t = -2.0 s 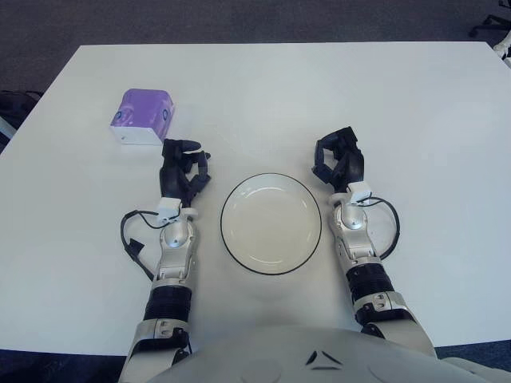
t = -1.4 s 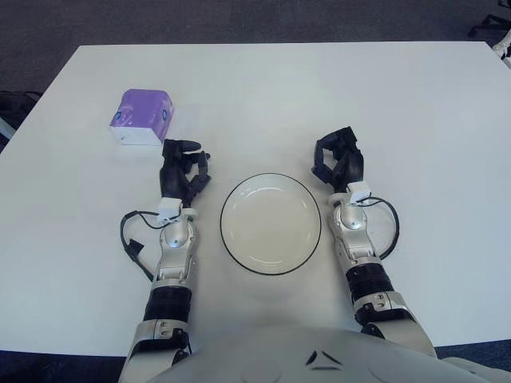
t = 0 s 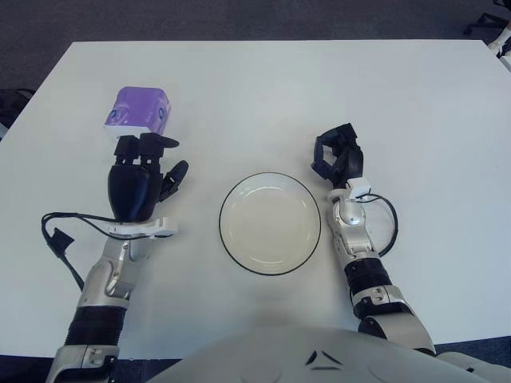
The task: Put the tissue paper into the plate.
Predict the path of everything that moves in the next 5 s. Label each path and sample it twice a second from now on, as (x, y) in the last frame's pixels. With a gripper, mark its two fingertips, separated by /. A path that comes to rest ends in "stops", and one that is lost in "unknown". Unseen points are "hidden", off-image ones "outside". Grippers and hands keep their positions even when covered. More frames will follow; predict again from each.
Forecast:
left gripper: (186, 161)/(179, 144) (180, 149)/(154, 96) (169, 141)/(134, 70) (168, 137)/(138, 65) (169, 134)/(148, 64) (170, 133)/(157, 64) (171, 134)/(165, 68) (174, 140)/(171, 81) (179, 145)/(177, 93) (180, 142)/(177, 93) (180, 141)/(177, 94)

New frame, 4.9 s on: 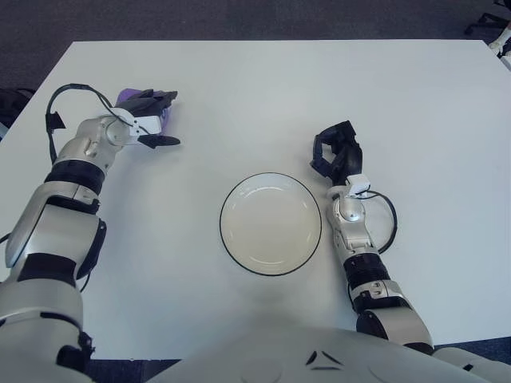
purple tissue pack: (139, 116) (138, 117) (126, 123) (116, 130) (113, 132) (113, 131) (115, 129) stops
left gripper: (180, 142)/(177, 93) (179, 138)/(176, 97) (169, 138)/(172, 116) (162, 138)/(170, 125) (160, 137)/(170, 127) (162, 135)/(174, 126) (168, 128)/(180, 125) (166, 127)/(173, 124) (170, 130)/(175, 91) (145, 132)/(141, 72) (126, 138)/(118, 67)

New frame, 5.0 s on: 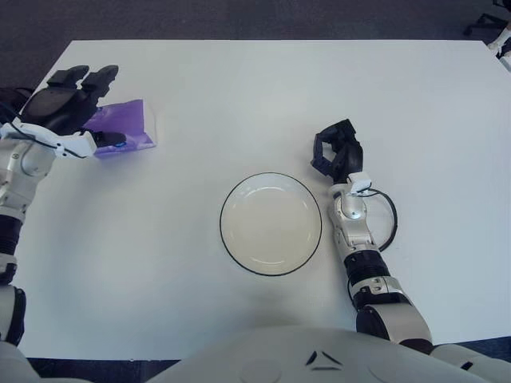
purple tissue pack: (118, 128) (118, 128) (118, 128) (118, 128) (118, 128) (117, 128) (115, 130) (114, 132) (108, 132) (102, 132) (100, 132)
left gripper: (126, 138)/(118, 67) (124, 136)/(115, 65) (133, 136)/(127, 75) (142, 132)/(137, 74) (150, 127)/(147, 72) (161, 138)/(160, 89) (162, 145)/(165, 101) (161, 149)/(167, 106) (154, 153)/(154, 104) (146, 156)/(142, 99) (141, 158)/(134, 96)

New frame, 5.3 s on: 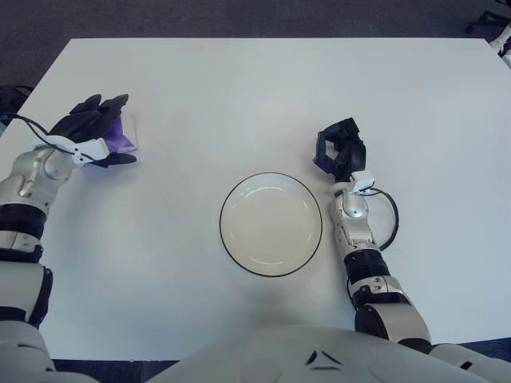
purple tissue pack: (101, 132) (101, 132) (101, 132) (101, 132) (103, 131) (104, 130) (107, 130) (110, 129) (112, 129) (126, 129) (147, 126)
left gripper: (137, 159)/(128, 95) (130, 162)/(123, 98) (130, 163)/(120, 100) (134, 161)/(120, 101) (139, 159)/(122, 99) (143, 154)/(125, 101) (145, 148)/(132, 107) (145, 146)/(136, 111) (146, 143)/(138, 111) (159, 141)/(152, 111) (177, 135)/(171, 108)

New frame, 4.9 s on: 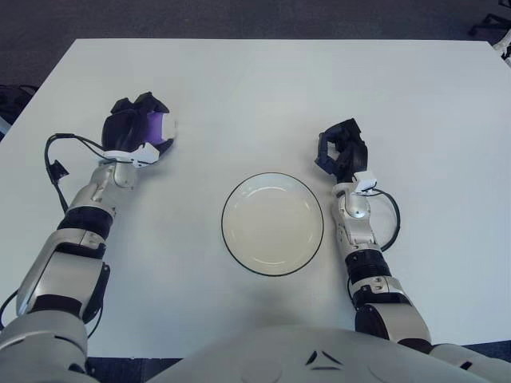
purple tissue pack: (142, 129) (160, 119) (182, 108) (223, 125) (259, 156) (264, 172) (268, 187) (271, 200) (274, 205) (275, 208) (275, 210)
white plate with dark rim: (272, 224) (272, 224) (272, 224) (272, 224) (272, 224) (273, 227) (274, 229) (275, 232) (275, 236) stops
left gripper: (173, 139)/(168, 112) (188, 126)/(179, 97) (206, 117)/(197, 84) (242, 141)/(242, 103) (267, 181)/(282, 146) (270, 199)/(290, 166) (271, 215)/(295, 184) (271, 230)/(302, 198) (271, 235)/(319, 179) (268, 237)/(327, 168) (263, 233)/(325, 162)

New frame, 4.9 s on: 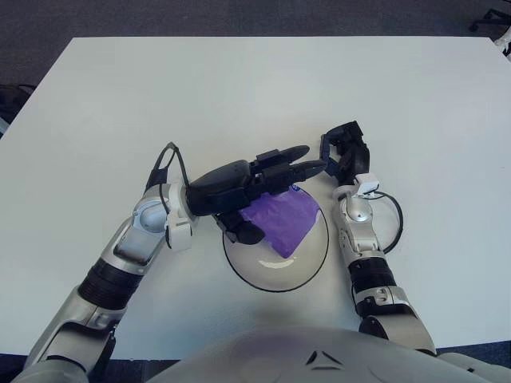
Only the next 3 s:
left gripper: (264, 235)/(327, 164) (255, 219)/(311, 150) (227, 163)/(238, 92) (185, 131)/(189, 105) (179, 132)/(178, 122) (187, 143)/(185, 137) (196, 147)/(196, 142)

